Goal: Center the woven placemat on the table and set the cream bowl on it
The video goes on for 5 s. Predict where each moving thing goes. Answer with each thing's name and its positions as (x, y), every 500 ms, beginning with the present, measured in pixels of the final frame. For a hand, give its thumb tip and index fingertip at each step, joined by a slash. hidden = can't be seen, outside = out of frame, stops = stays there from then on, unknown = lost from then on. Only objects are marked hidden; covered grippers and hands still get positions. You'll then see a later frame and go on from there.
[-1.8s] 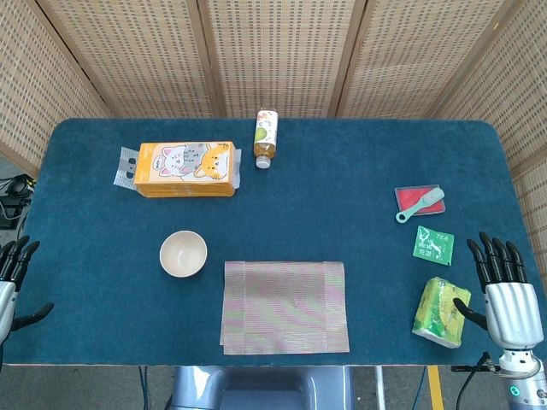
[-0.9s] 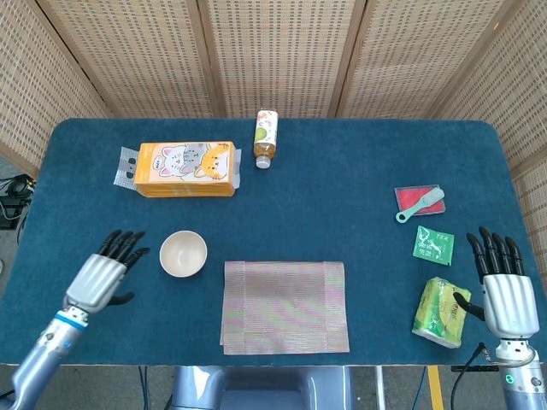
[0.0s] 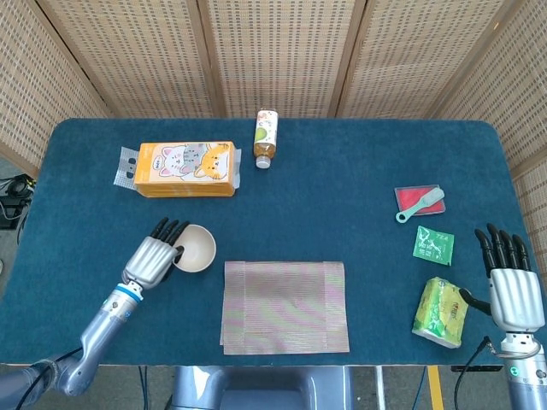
cream bowl: (192, 249) (135, 220) (111, 213) (102, 216) stops
left robot hand: (174, 266)/(176, 261) (120, 243)/(123, 236) (113, 244)/(114, 213) (134, 269)/(138, 220) (184, 333)/(203, 311) (206, 352)/(228, 339) (219, 349)/(240, 339) (232, 350)/(249, 343) (239, 349)/(251, 345) (240, 346)/(249, 344) (255, 308)/(262, 302)

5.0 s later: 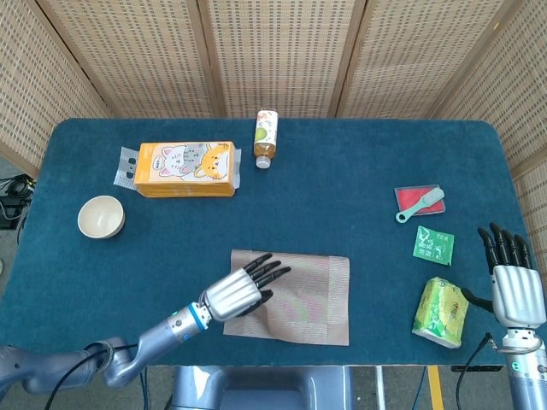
woven placemat: (289, 298) (286, 276) (275, 257) (249, 247) (249, 246) (249, 246) (249, 246) (249, 246) (245, 242) (239, 236) (242, 240)
left robot hand: (255, 308)/(262, 302) (237, 248)/(244, 236) (213, 204)/(219, 180) (166, 211)/(171, 156) (115, 243)/(110, 175) (77, 272)/(60, 208) (77, 273)/(61, 208) (81, 274)/(67, 209) (82, 273)/(68, 208) stops
right robot hand: (462, 289)/(479, 228) (465, 288)/(483, 227) (466, 287)/(485, 227) (458, 290)/(471, 229) (412, 297)/(403, 242) (345, 306)/(310, 266) (310, 306)/(283, 287) (307, 307)/(279, 288) (300, 301)/(275, 284) (295, 293)/(275, 278) (296, 293)/(284, 283)

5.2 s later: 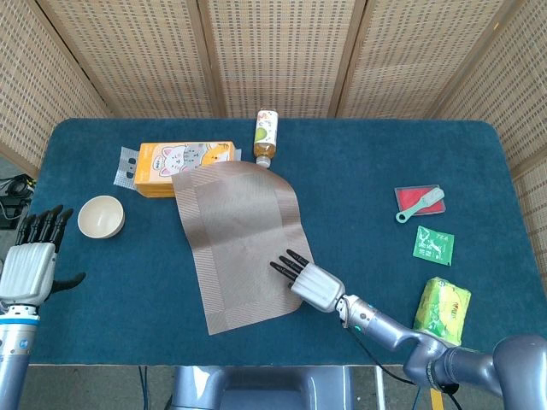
woven placemat: (245, 243) (273, 273) (309, 272) (321, 256) (327, 250) (327, 250) (327, 250) (327, 250) (329, 250) (332, 249) (336, 249)
left robot hand: (85, 273)/(73, 209) (89, 277)/(79, 213) (91, 278)/(82, 214) (99, 279)/(95, 215) (124, 279)/(133, 220) (191, 278)/(216, 249) (218, 278)/(246, 257) (236, 273)/(263, 258) (242, 274)/(268, 260) (246, 275)/(270, 262) (255, 275)/(276, 263)
right robot hand: (297, 294)/(289, 284) (337, 312)/(327, 306) (376, 266)/(363, 260) (399, 230)/(388, 218) (417, 240)/(397, 186) (428, 283)/(438, 224) stops

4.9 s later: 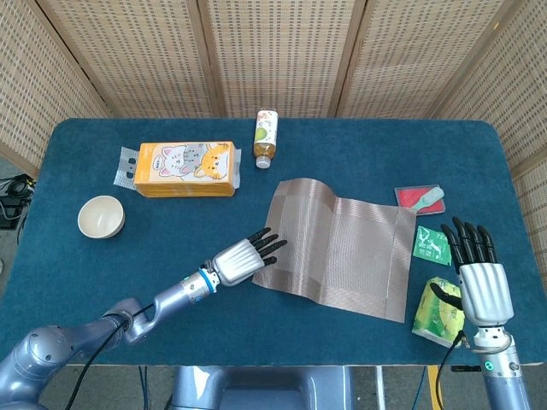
woven placemat: (336, 249) (337, 249) (340, 249) (340, 249) (340, 249) (341, 249) (340, 249) (326, 254) (300, 262) (275, 271) (258, 279)
left robot hand: (254, 274)/(275, 262) (257, 277)/(278, 266) (262, 279)/(280, 269) (264, 281)/(278, 272) (265, 280)/(278, 272) (268, 278)/(280, 271) (264, 277)/(276, 270) (239, 277)/(250, 270) (209, 289)/(220, 281) (187, 311)/(198, 301) (175, 326)/(185, 315)

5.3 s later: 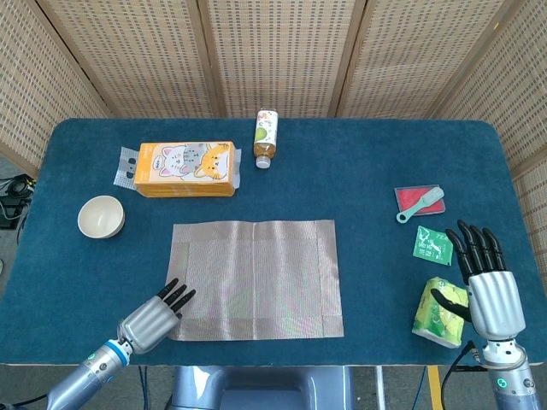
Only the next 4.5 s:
cream bowl: (101, 217) (101, 217) (101, 217) (101, 217) (103, 216) (122, 217) (186, 249) (245, 281) stops
left robot hand: (170, 328)/(180, 317) (146, 315)/(168, 278) (109, 278)/(125, 229) (101, 255)/(106, 220) (105, 244)/(107, 230) (115, 242)/(116, 236) (170, 269)/(174, 265) (220, 296)/(232, 284) (196, 289)/(226, 242) (127, 261)/(127, 198)
right robot hand: (432, 290)/(446, 230) (430, 290)/(446, 230) (429, 291)/(443, 231) (428, 290)/(442, 230) (429, 290)/(443, 230) (430, 290)/(445, 230) (433, 289)/(449, 229) (436, 288)/(453, 228) (437, 287)/(454, 227) (442, 284)/(460, 225)

